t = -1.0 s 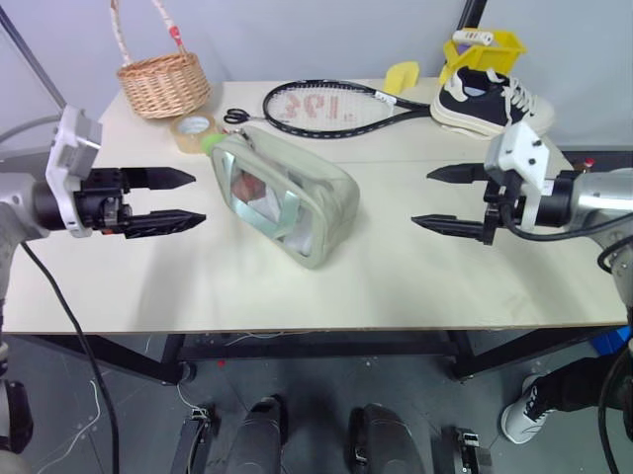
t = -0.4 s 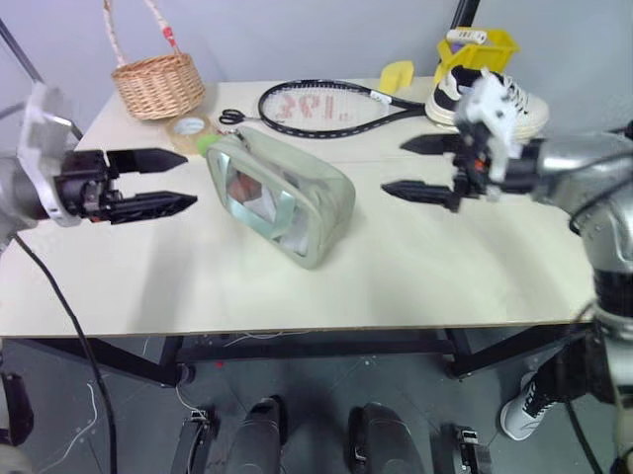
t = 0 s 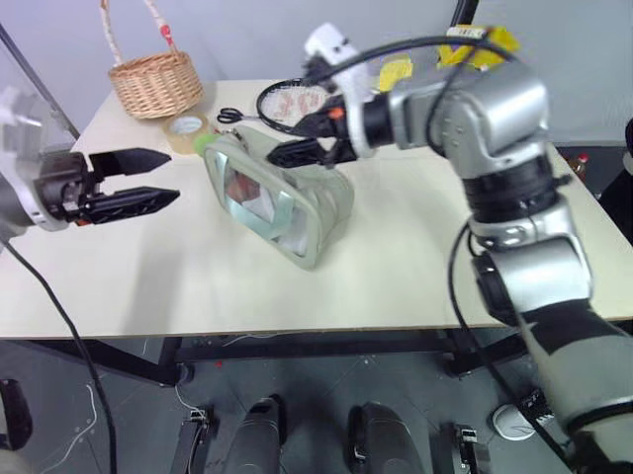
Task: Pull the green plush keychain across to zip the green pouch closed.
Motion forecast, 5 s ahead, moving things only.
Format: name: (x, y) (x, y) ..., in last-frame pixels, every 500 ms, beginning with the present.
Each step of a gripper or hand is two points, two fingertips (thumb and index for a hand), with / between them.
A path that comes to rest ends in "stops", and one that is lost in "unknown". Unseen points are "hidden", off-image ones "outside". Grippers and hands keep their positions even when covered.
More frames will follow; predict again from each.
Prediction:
green zippered pouch: (278, 196) (273, 197) (297, 225) (300, 219) (308, 222) (314, 223) stops
green plush keychain: (209, 145) (203, 145) (202, 215) (207, 205) (216, 210) (222, 210) (226, 209) (228, 198) (220, 161) (286, 172) (301, 172)
left gripper: (171, 158)/(180, 194) (164, 172)/(173, 208) (166, 174)/(177, 211) (174, 168)/(183, 208) (179, 173)/(187, 213) (183, 180)/(192, 218) (195, 200)/(208, 233) (224, 203)/(226, 210) (211, 165)/(213, 171) (258, 161)/(270, 195) (252, 165)/(262, 197)
right gripper: (291, 130)/(266, 158) (260, 163)/(248, 183) (309, 184)/(303, 200) (312, 182)/(306, 198) (315, 192)/(311, 211) (374, 169)/(368, 211) (382, 200)/(376, 214) (382, 201)/(375, 214) (382, 200)/(376, 214) (379, 199)/(373, 212) (365, 191)/(358, 204)
human hand: outside outside outside (604, 164)/(605, 168) (597, 163)/(601, 167) outside outside (596, 166)/(601, 171) outside (622, 190)/(626, 197) (614, 182)/(618, 189)

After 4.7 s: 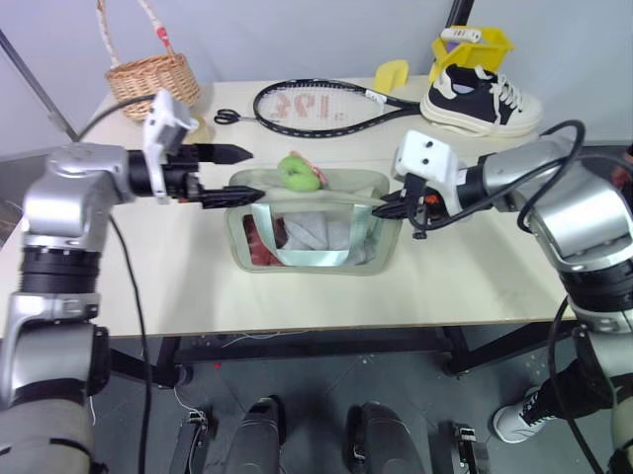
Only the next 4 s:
green zippered pouch: (314, 220) (317, 221) (320, 222) (322, 222) (327, 222) (328, 224) stops
green plush keychain: (299, 174) (302, 171) (305, 167) (308, 160) (401, 195) (445, 232) (429, 260) (427, 263) (420, 263)
left gripper: (253, 155)/(265, 194) (251, 172)/(260, 200) (249, 190)/(255, 206) (247, 203)/(251, 210) (248, 205)/(253, 212) (248, 206)/(253, 213) (247, 210)/(251, 217) (228, 206)/(235, 229) (200, 195)/(208, 239)
right gripper: (379, 199)/(372, 211) (356, 186)/(349, 199) (333, 174)/(326, 187) (316, 159)/(309, 173) (408, 190)/(402, 202) (446, 225)/(441, 235) (434, 213)/(420, 232) (446, 164)/(423, 202) (435, 169)/(418, 212)

